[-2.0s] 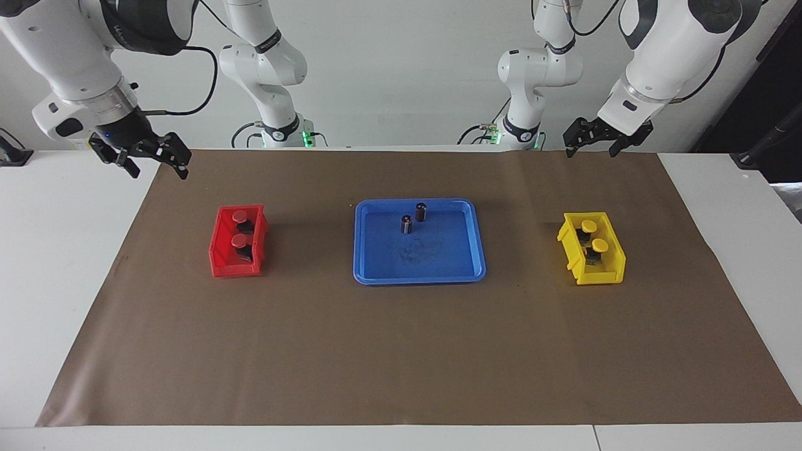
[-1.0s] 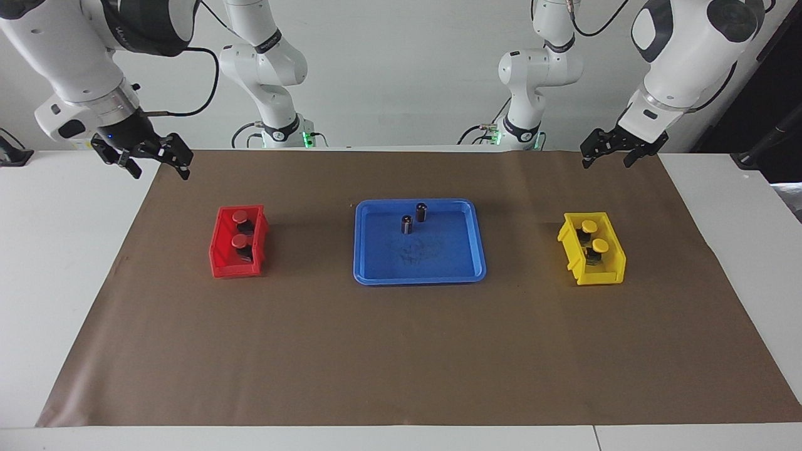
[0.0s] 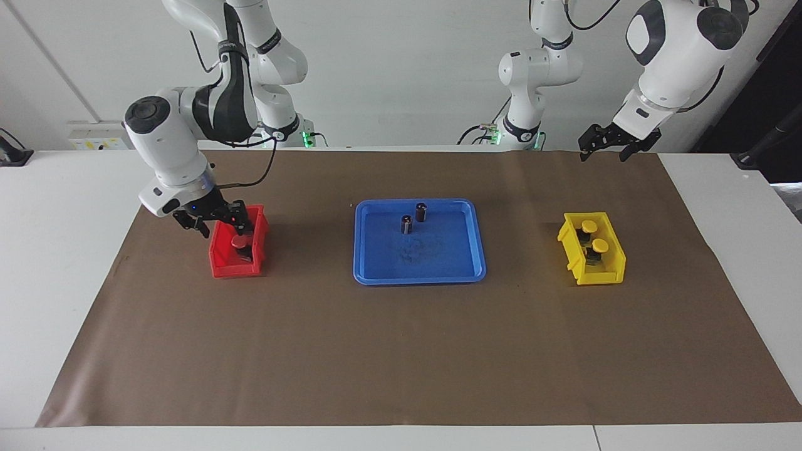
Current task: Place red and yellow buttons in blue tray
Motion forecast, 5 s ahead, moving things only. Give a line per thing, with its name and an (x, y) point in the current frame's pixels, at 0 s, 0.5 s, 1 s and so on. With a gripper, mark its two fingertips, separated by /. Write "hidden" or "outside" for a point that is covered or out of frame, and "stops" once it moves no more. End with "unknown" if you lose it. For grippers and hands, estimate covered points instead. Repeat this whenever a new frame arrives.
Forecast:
red push button: (242, 247) (242, 247) (242, 247) (242, 247) (242, 247) (243, 245) (253, 234) (320, 234) (393, 234) (417, 240) (414, 245)
yellow push button: (586, 232) (586, 232) (586, 232) (586, 232) (586, 232) (586, 232) (586, 232) (586, 233) (589, 230) (596, 196) (550, 195)
robot's left gripper: (586, 158)/(622, 158) (590, 175)/(626, 174) (589, 209)/(621, 206) (590, 225)/(614, 223) (586, 228)/(610, 226) (583, 228)/(607, 226) (581, 229)/(604, 228) (582, 230)/(599, 229) (585, 228)/(599, 227) (602, 182)/(618, 181) (544, 190)/(560, 189)
robot's right gripper: (208, 235)/(239, 233) (220, 245)/(249, 243) (223, 248)/(249, 245) (227, 248)/(249, 246) (231, 248)/(247, 246) (234, 247)/(250, 244) (230, 233)/(248, 230) (299, 231)/(317, 230) (389, 234)/(405, 233) (410, 241)/(425, 241) (405, 244)/(421, 244)

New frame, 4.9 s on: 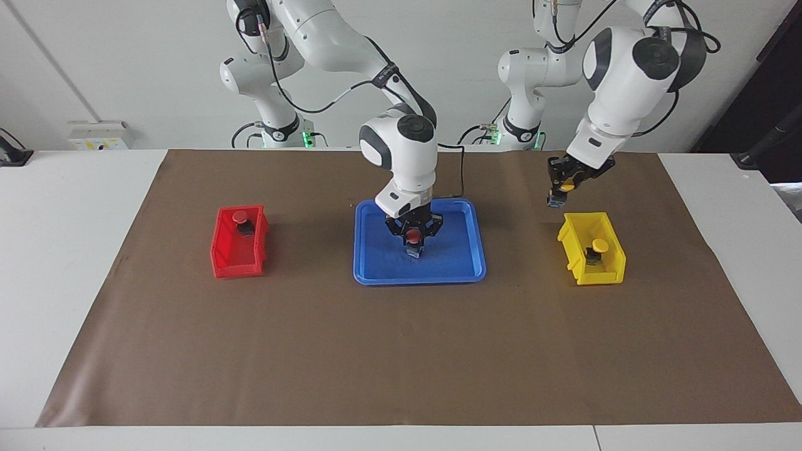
yellow push button: (561, 193) (498, 206) (473, 217) (460, 229) (448, 240) (441, 243) stops
robot's left gripper: (557, 188)/(573, 186) (491, 201)/(506, 199) (469, 213)/(484, 211) (448, 234)/(463, 233) (441, 237)/(456, 237) (434, 239)/(449, 238) (433, 239)/(449, 239) (430, 239)/(450, 238) (445, 231)/(466, 229) (538, 214)/(566, 213) (599, 224)/(627, 224)
robot's right gripper: (405, 244)/(421, 244) (399, 244)/(424, 245) (332, 233)/(365, 234) (244, 243)/(275, 241) (243, 232)/(270, 231) (236, 231)/(261, 229) (233, 231)/(258, 228) (224, 227)/(246, 226) (229, 223)/(250, 221) (232, 219)/(252, 218) (236, 219)/(251, 218)

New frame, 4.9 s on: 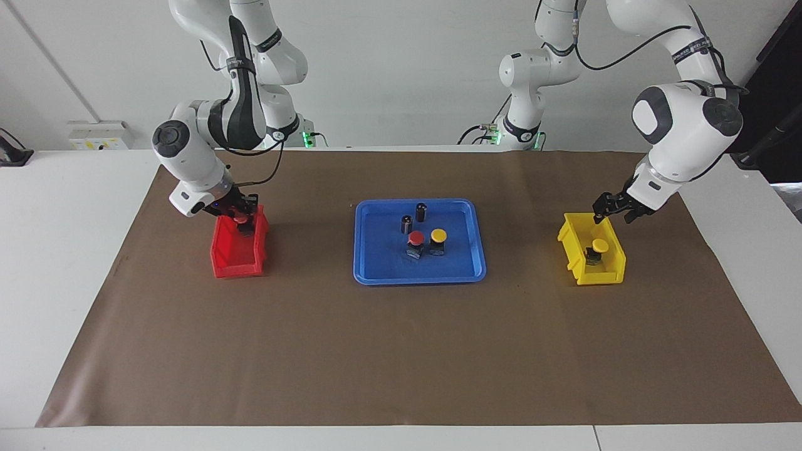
red push button: (243, 222) (240, 220) (252, 214) (341, 234) (381, 251) (378, 258) stops
yellow push button: (597, 251) (597, 251) (597, 251) (597, 251) (603, 241) (583, 220) (535, 210) (504, 227) (481, 235) (465, 241) (464, 243)
robot's left gripper: (599, 222)/(628, 221) (598, 237)/(620, 236) (593, 249)/(614, 247) (595, 250)/(610, 249) (599, 240)/(614, 239) (598, 209)/(614, 208) (528, 205)/(544, 203) (499, 223)/(515, 221) (478, 235)/(493, 234) (460, 239)/(475, 238) (460, 241)/(475, 240)
robot's right gripper: (236, 219)/(251, 218) (233, 216)/(248, 215) (246, 208)/(264, 206) (369, 226)/(385, 226) (375, 249)/(390, 249) (372, 252)/(388, 252) (347, 251)/(382, 253) (242, 201)/(285, 207) (146, 170)/(191, 173) (144, 167)/(188, 170) (139, 171)/(186, 174)

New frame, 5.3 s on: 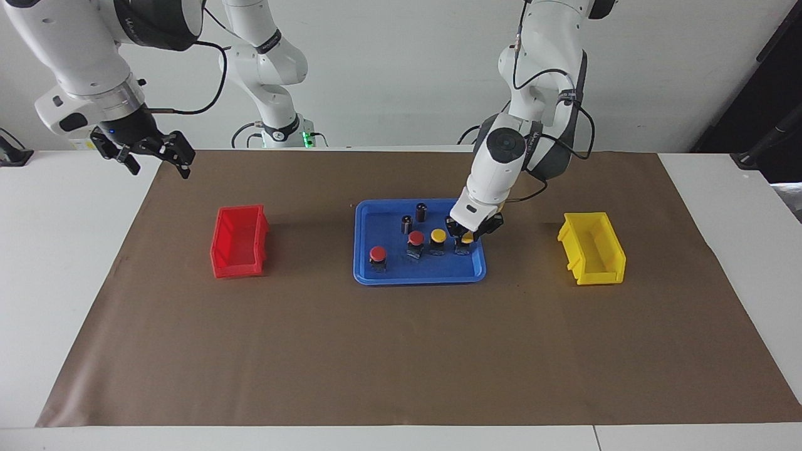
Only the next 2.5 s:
robot's left gripper: (459, 241)/(474, 240) (455, 241)/(477, 239) (467, 221)/(492, 217) (535, 208)/(571, 201) (579, 195)/(618, 191) (602, 176)/(642, 175)

